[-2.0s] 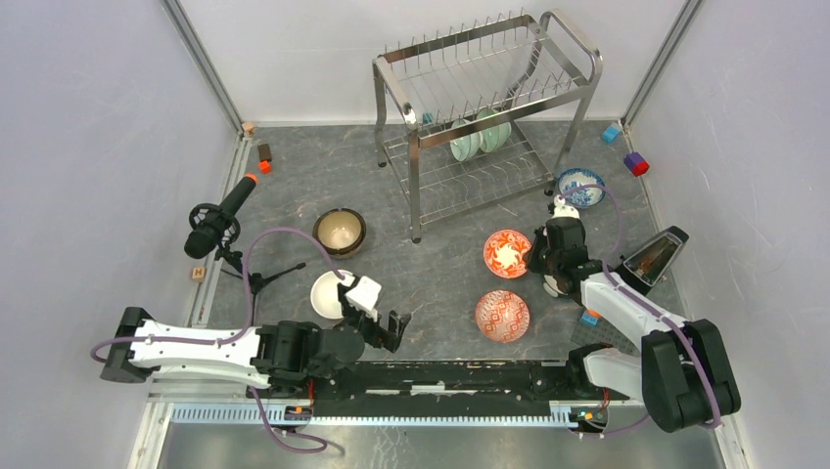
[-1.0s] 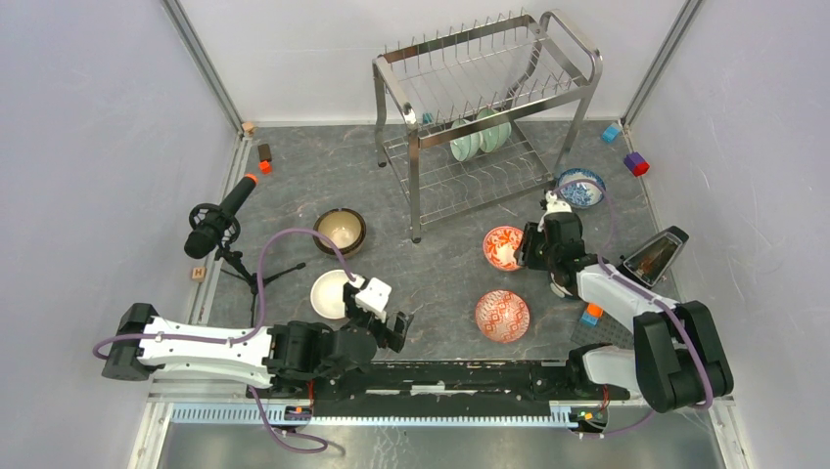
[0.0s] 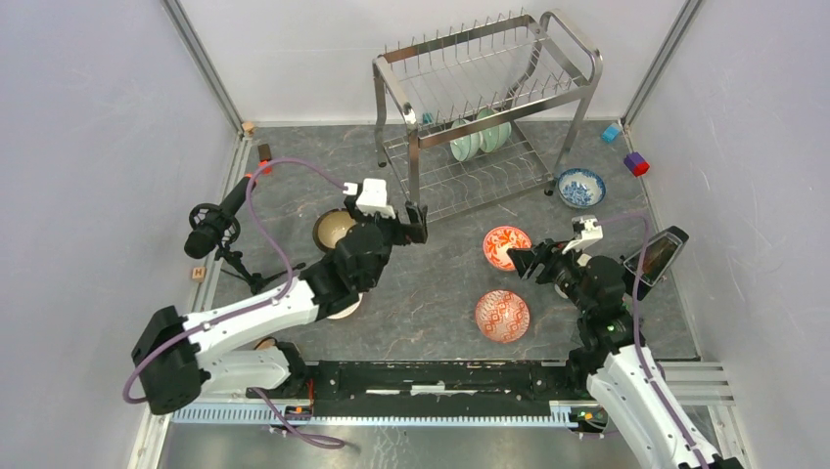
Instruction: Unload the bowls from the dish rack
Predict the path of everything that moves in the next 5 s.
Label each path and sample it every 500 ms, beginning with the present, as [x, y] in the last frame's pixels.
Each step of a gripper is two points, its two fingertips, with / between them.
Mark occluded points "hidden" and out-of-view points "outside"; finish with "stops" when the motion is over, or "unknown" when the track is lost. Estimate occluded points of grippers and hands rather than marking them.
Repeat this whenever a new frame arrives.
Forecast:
metal dish rack: [481, 124] [481, 124] [481, 124] [479, 136] [479, 139] [479, 139] [479, 139] [479, 139] [485, 143] [490, 147] [490, 148]
pale green bowl: [466, 140] [466, 140] [466, 140] [458, 154] [458, 157] [458, 157] [458, 157] [458, 158] [461, 163] stops
pale green bowl: [493, 131] [493, 131] [493, 131] [484, 142] [483, 144] [482, 144] [482, 144] [483, 144] [483, 148] stops
robot's left gripper: [386, 201]/[424, 205] [404, 164]/[426, 166] [416, 165]/[424, 167] [428, 191]/[436, 194] [408, 201]/[437, 208] [376, 220]/[409, 233] [356, 227]/[389, 241] [347, 224]/[382, 239] [341, 218]/[380, 230] [354, 188]/[392, 196] [373, 157]/[407, 167]
robot's right gripper: [509, 249]/[530, 246] [509, 249]/[530, 244] [515, 246]/[536, 245] [500, 235]/[520, 230] [468, 245]/[492, 227] [447, 242]/[470, 220] [415, 211]/[438, 192] [413, 203]/[420, 198] [433, 217]/[440, 211] [444, 226]/[451, 220] [445, 226]/[451, 220]

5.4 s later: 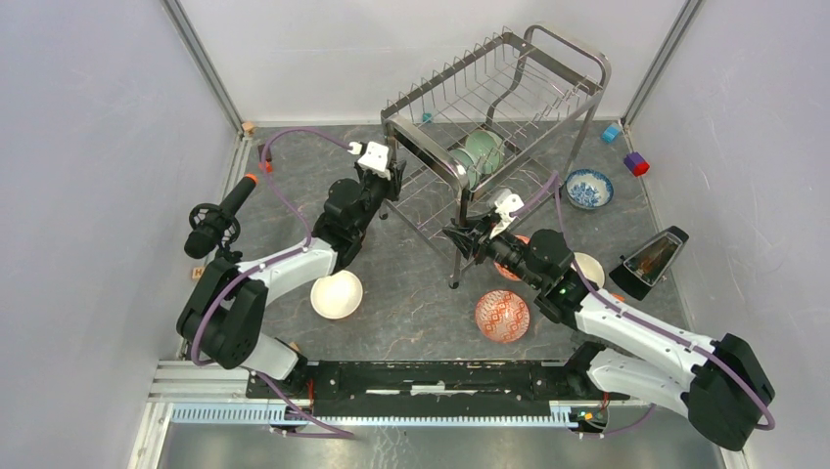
metal dish rack: [490, 148] [474, 148] [445, 144] [434, 139] [430, 131] [424, 127] [418, 125] [422, 125] [428, 130] stops
pale green bowl: [463, 168] [451, 167] [424, 168] [415, 166] [405, 166] [393, 167] [384, 178] [390, 182] [397, 183] stops
pale green bowl: [484, 152] [470, 150] [435, 146] [421, 143] [405, 145] [386, 149] [373, 158] [374, 162] stops
robot's left gripper: [395, 156]/[403, 160] [383, 159]/[390, 162] [368, 174]/[374, 176] [378, 179]/[384, 180] [396, 187]/[402, 189] [405, 194]/[411, 196] [418, 197]/[425, 199] [444, 193]/[451, 195] [452, 194]/[477, 205] [418, 221]/[452, 243] [377, 244]/[409, 264]
robot's right gripper: [444, 226]/[451, 220] [437, 226]/[442, 219] [439, 222]/[445, 215] [454, 209]/[461, 203] [478, 191]/[485, 187] [483, 176]/[490, 173] [486, 159]/[493, 157] [497, 146]/[507, 145] [502, 190]/[530, 189] [475, 231]/[503, 219] [439, 230]/[467, 215]

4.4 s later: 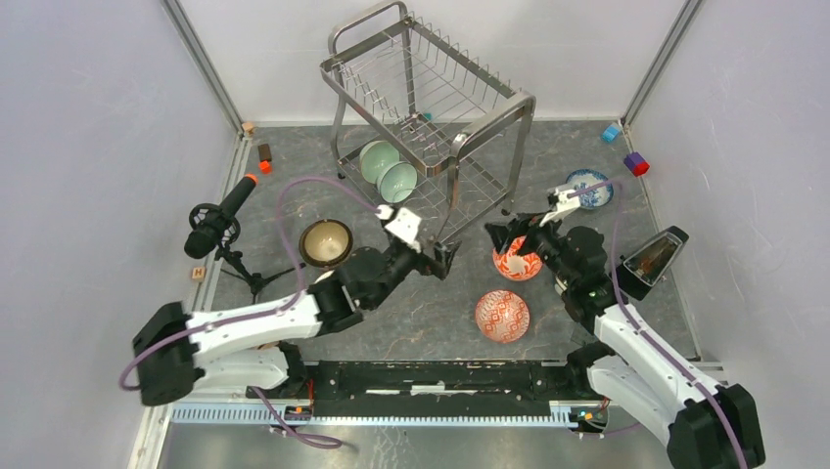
metal dish rack: [429, 131] [429, 131] [431, 129] [436, 122] [442, 116] [445, 117] [449, 119] [452, 119] [446, 122] [432, 129] [425, 132]
pale green bowl: [398, 183] [398, 183] [400, 180] [409, 172] [418, 166] [420, 168] [423, 170] [425, 171] [423, 176] [416, 185] [413, 191]
pale green bowl: [380, 162] [380, 162] [381, 161] [386, 156] [393, 153] [396, 155] [399, 157] [401, 157] [397, 164] [387, 179] [382, 187]
robot's left gripper: [426, 217]/[460, 239] [379, 241]/[411, 261] [374, 247]/[407, 266] [362, 235]/[400, 249] [352, 195]/[393, 199] [344, 167]/[383, 164] [337, 141]/[370, 134] [353, 140]/[365, 138] [348, 150]/[358, 149] [334, 182]/[344, 180] [344, 195]/[356, 193]
robot's right gripper: [487, 223]/[515, 214] [446, 234]/[474, 218] [437, 192]/[457, 186] [472, 169]/[482, 168] [486, 156]/[498, 155] [489, 169]/[497, 168] [495, 175]/[501, 174] [497, 177]/[503, 177] [498, 177]/[504, 177] [496, 175]/[502, 175] [495, 176]/[516, 176]

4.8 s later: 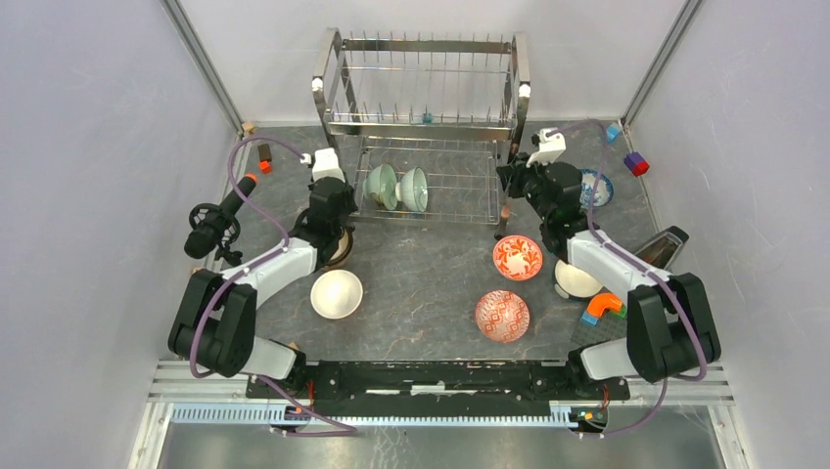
robot's left gripper: [339, 189]/[348, 187] [338, 190]/[364, 185] [329, 205]/[363, 197] [334, 228]/[366, 226] [334, 235]/[365, 234] stops
robot's right gripper: [500, 166]/[508, 166] [496, 183]/[525, 182] [496, 202]/[525, 196] [439, 223]/[459, 213] [417, 191]/[436, 187] [415, 183]/[428, 182] [411, 182]/[417, 182] [414, 184]/[414, 184] [422, 177]/[422, 177] [425, 168]/[425, 168] [426, 178]/[426, 178]

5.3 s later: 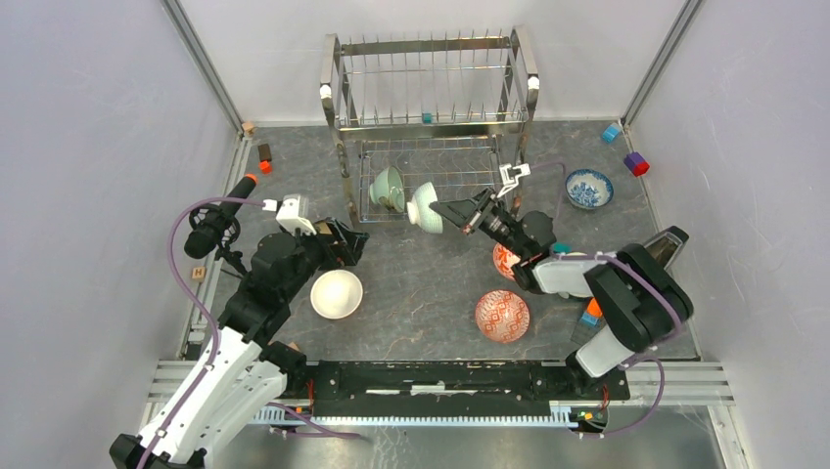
pale green bowl: [424, 209] [451, 237] [459, 248] [449, 267] [446, 288] [446, 296] [447, 299] [446, 297] [444, 293] [459, 270] [460, 258]
robot's left gripper: [336, 235]/[366, 233] [323, 240]/[355, 233] [315, 238]/[347, 226] [359, 248]/[386, 248] [389, 277]/[418, 283] [404, 289]/[428, 297] [419, 293]/[429, 297] [431, 294]/[431, 294] [423, 287]/[423, 287] [432, 267]/[432, 267] [437, 259]/[437, 259]
robot's right gripper: [433, 201]/[433, 201] [449, 238]/[450, 238] [448, 263]/[448, 263] [436, 286]/[436, 286] [436, 317]/[436, 317] [435, 320]/[435, 320] [437, 323]/[437, 323] [437, 324]/[437, 323] [430, 338]/[446, 297] [454, 304]/[484, 278] [453, 304]/[484, 281]

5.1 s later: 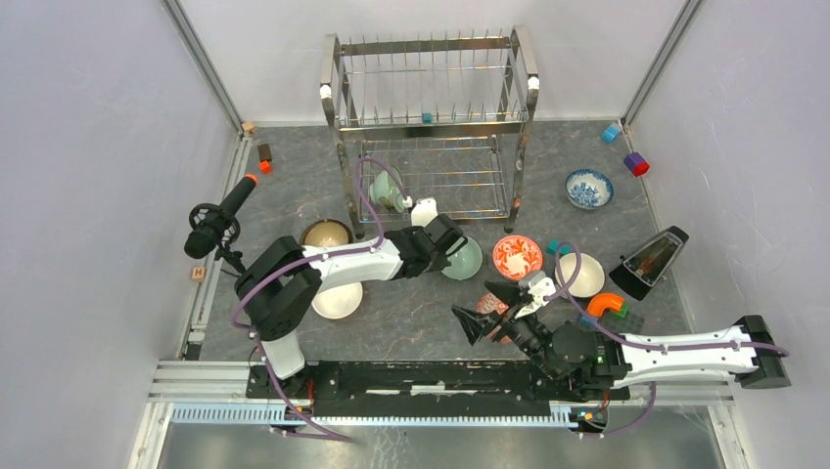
robot's left gripper: [438, 259]/[438, 259] [426, 264]/[451, 260] [394, 238]/[429, 243] [353, 224]/[389, 238] [329, 221]/[369, 230] [321, 224]/[360, 231] stops
robot's right gripper: [452, 306]/[482, 282] [450, 309]/[480, 285] [455, 309]/[485, 286] [454, 316]/[486, 292] [439, 281]/[473, 262] [426, 247]/[459, 234] [413, 240]/[446, 227] [412, 232]/[445, 218] [399, 224]/[428, 214] [398, 221]/[425, 211] [381, 193]/[403, 188]

